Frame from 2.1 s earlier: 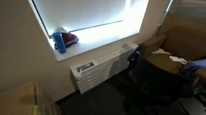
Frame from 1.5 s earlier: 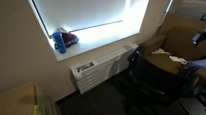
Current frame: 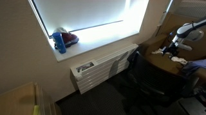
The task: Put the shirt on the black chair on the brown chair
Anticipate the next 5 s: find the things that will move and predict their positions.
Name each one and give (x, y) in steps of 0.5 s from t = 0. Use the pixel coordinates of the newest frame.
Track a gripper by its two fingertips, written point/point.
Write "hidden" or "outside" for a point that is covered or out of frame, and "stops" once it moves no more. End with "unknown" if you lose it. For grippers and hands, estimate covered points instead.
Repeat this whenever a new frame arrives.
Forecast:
gripper: (170, 58)/(162, 56) (171, 56)/(163, 55) (165, 65)/(158, 64) (169, 71)/(161, 71) (169, 73)/(161, 73) (165, 79)/(157, 79) (165, 78)/(156, 78) (166, 78)/(157, 78) (165, 76)/(157, 75) (164, 75)/(157, 72) (163, 76)/(158, 73)

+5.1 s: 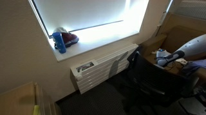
dark shirt: hidden hidden hidden (171, 76) (179, 76) (186, 77) (194, 78) (201, 82) (203, 86) hidden hidden
gripper: (162, 76)/(158, 74) (163, 73)/(162, 73) (172, 66)/(172, 66) (183, 65)/(183, 65) (189, 67)/(189, 67) (203, 63)/(203, 63) outside outside outside outside outside

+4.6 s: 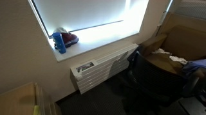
dark shirt: hidden hidden hidden hidden hidden hidden (203, 55) (201, 50) (200, 47) (201, 48) (198, 50)

